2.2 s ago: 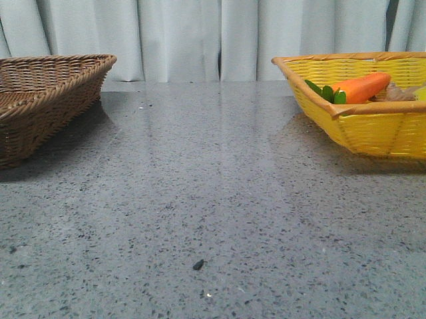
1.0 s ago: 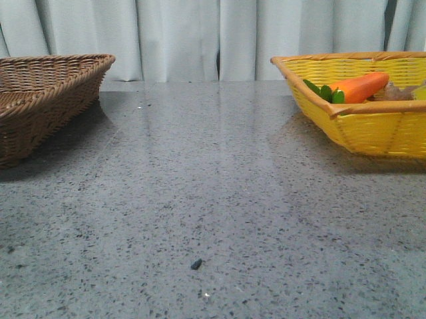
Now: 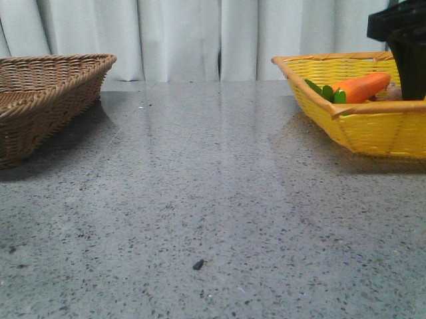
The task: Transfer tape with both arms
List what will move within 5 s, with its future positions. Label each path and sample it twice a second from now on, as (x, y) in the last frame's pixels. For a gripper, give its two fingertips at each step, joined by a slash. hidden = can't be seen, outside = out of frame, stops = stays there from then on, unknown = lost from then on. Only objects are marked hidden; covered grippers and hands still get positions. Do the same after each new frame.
yellow tape roll: hidden hidden hidden (191, 115) (191, 115) (191, 115) (191, 115) (191, 115) hidden (11, 84) (8, 91)
right gripper: (412, 114)/(425, 112) (355, 92)/(371, 92) (256, 63)/(292, 62) (157, 33)/(213, 32) outside outside outside outside outside outside outside

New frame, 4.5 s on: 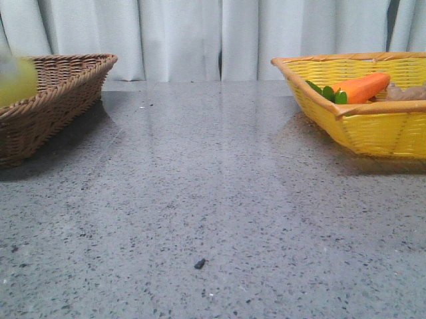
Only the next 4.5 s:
yellow tape roll: (11, 84) (8, 91) stops

